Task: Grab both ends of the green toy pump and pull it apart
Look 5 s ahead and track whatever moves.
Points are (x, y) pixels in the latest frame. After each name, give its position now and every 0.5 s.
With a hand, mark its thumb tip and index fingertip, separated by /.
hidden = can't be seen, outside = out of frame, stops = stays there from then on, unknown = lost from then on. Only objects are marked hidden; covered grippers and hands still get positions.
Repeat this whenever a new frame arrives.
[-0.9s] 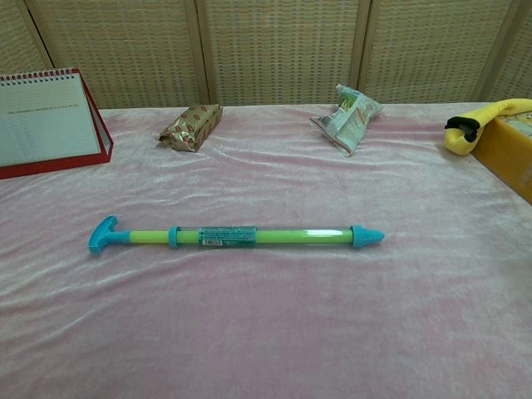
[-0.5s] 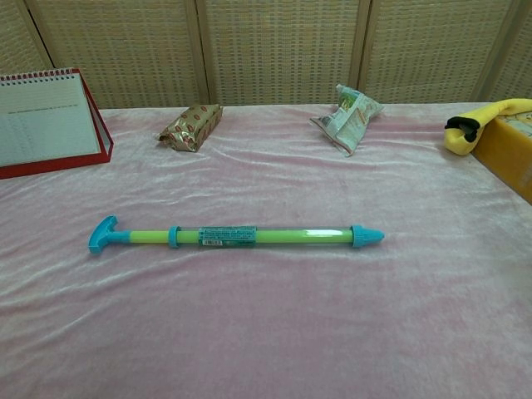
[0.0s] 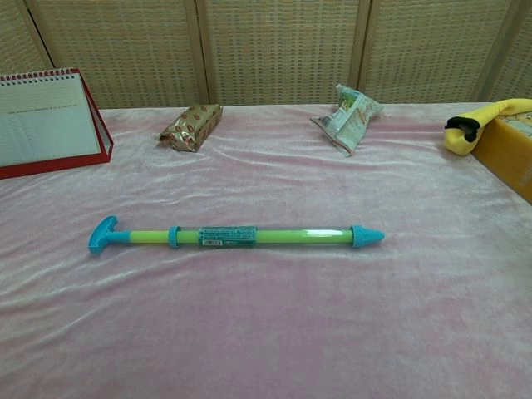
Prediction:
green and blue toy pump: (236, 237) (236, 237) (236, 237) (236, 239) (226, 228) (199, 175) (190, 159) (189, 158) (192, 164) (188, 168) (182, 169)
left robot hand: outside outside (95, 224)/(109, 196) (141, 248)/(148, 229) (133, 233)/(135, 218) (101, 181)/(102, 165) (87, 168)/(88, 151) (85, 169)/(85, 151) (86, 176)/(86, 158) (81, 179)/(81, 161) (74, 181)/(74, 162)
right robot hand: outside outside outside outside outside outside (432, 209)/(411, 143) (402, 188)/(389, 139) (372, 189)/(362, 148) (349, 208)/(337, 161) (330, 197)/(322, 148)

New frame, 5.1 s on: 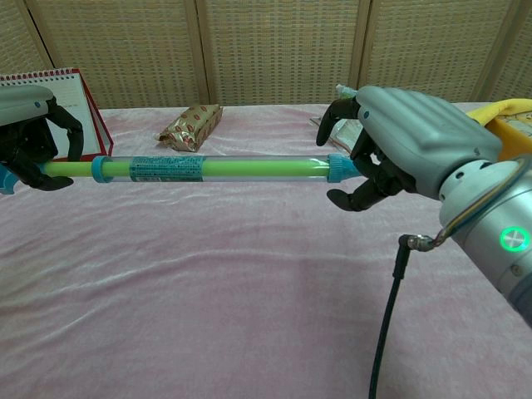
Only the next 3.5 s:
green and blue toy pump: (181, 169) (186, 170) (199, 165) (223, 168) (236, 170) (216, 186) (208, 205) (209, 205)
left robot hand: (72, 181)/(73, 162) (76, 177)/(76, 159) (72, 178)/(72, 159) (49, 189)/(47, 170) (26, 195)/(23, 176) (11, 199)/(16, 168) (6, 212)/(36, 129) (0, 195)/(2, 111)
right robot hand: (327, 194)/(320, 145) (336, 195)/(334, 162) (364, 183)/(361, 153) (425, 177)/(425, 148) (480, 169)/(482, 141) (504, 177)/(502, 141) (515, 214)/(500, 124) outside

